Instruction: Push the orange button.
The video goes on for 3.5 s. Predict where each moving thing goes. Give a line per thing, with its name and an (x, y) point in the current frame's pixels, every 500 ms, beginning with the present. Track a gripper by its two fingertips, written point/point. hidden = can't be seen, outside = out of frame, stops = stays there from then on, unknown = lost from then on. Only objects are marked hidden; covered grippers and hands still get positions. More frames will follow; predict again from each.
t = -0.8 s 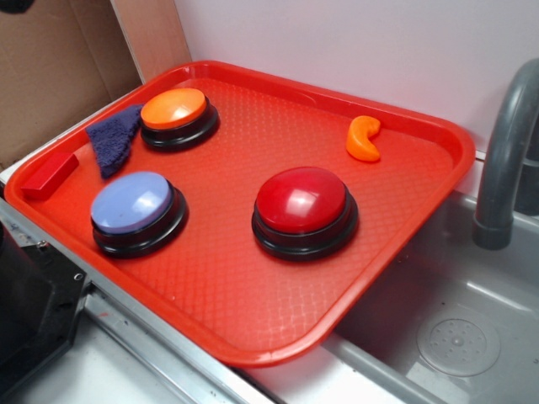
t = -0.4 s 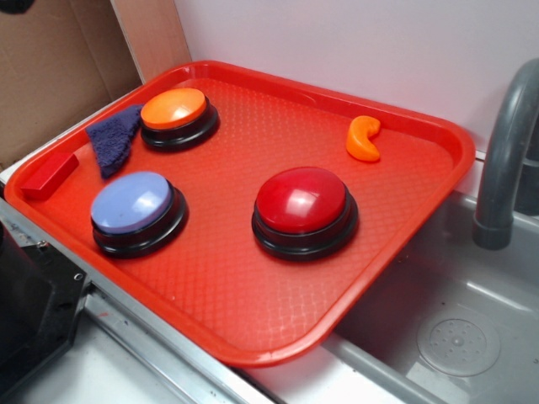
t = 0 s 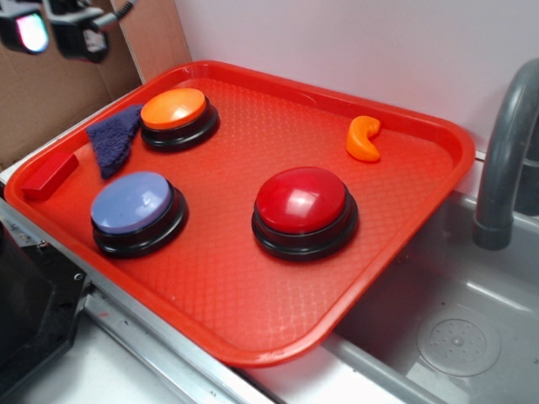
robot's right gripper: (47, 57)/(97, 64) (124, 79)/(165, 92) (146, 107)/(183, 124) (142, 109)/(179, 129) (111, 33)/(155, 51) (115, 28)/(159, 47) (105, 19)/(145, 33) (102, 15)/(142, 25)

